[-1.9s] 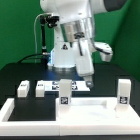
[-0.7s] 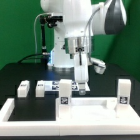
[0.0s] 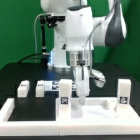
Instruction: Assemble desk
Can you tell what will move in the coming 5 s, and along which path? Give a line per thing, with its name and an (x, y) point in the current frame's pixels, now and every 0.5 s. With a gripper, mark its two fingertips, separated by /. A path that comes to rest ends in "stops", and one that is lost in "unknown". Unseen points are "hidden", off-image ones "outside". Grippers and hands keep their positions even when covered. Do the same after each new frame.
white desk top with two legs: (93, 109) (93, 109) (93, 109) (92, 109) (92, 109) (90, 108) (85, 104) (86, 103) (87, 103) (88, 102) (87, 101)
gripper: (81, 97)/(83, 103) (84, 99)/(86, 105) (84, 99)/(86, 105) (85, 102)/(85, 102) (85, 102)/(85, 102) (82, 101)/(82, 101) (70, 99)/(71, 99) (65, 99)/(67, 100) (64, 101)/(66, 102) (61, 103)/(63, 103) (60, 107)/(61, 106)

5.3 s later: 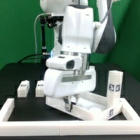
white desk top with two legs: (86, 100) (75, 100) (72, 101) (76, 102) (89, 104) (92, 105) (92, 106) stops
gripper: (71, 109)/(72, 108) (72, 110)/(73, 110) (75, 112)/(75, 112) (82, 114)/(82, 114) (96, 118)/(96, 117) (99, 120)/(98, 119) (98, 121)/(97, 119) (99, 123)/(95, 117) (98, 123)/(94, 117) (73, 102)/(75, 98) (56, 97)/(67, 94)

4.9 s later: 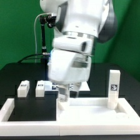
gripper: (66, 101)/(74, 98) (27, 85)/(45, 84) (25, 88)/(48, 88) outside/(22, 90) outside/(21, 90) (6, 82)/(28, 82) (11, 84)/(31, 83) (16, 83)/(36, 83) (21, 84)/(39, 84) (22, 84)/(40, 83) (22, 81)/(39, 80)

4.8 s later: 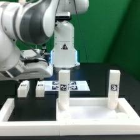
gripper: (22, 81)/(39, 80) (22, 81)/(39, 80) (21, 84)/(38, 77) (23, 84)/(40, 78) (32, 90)/(49, 84) (32, 91)/(49, 85) (35, 92)/(51, 86) (35, 92)/(51, 86) (33, 92)/(49, 87) (34, 92)/(51, 88) (33, 91)/(49, 91)

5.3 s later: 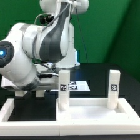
white desk leg: (40, 89) (41, 89) (40, 87) (39, 73) (37, 65) (37, 61) (42, 58) (55, 58) (68, 57) (79, 57) (85, 56)
gripper: (35, 91)/(47, 91) (37, 91)/(45, 91) (37, 91)/(44, 90) (32, 72)/(39, 70) (31, 70)/(40, 69) (30, 55)/(40, 54) (38, 48)/(49, 47) (56, 48)/(67, 48) (63, 47)/(74, 47) (71, 47)/(82, 47) (87, 46)/(97, 46)

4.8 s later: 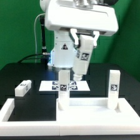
white desk leg: (83, 57) (88, 56) (100, 59) (107, 62) (107, 68) (111, 73) (115, 77) (118, 83) (120, 86) (120, 87) (114, 90)
gripper: (81, 47)/(91, 48) (84, 46)/(94, 46) (85, 47)/(96, 47) (103, 51)/(114, 50) (94, 63)/(104, 63) (108, 63)/(118, 61) (113, 69)/(122, 68) (111, 75)/(121, 74) (116, 78)/(125, 76) (116, 77)/(124, 77) (112, 80)/(120, 79)

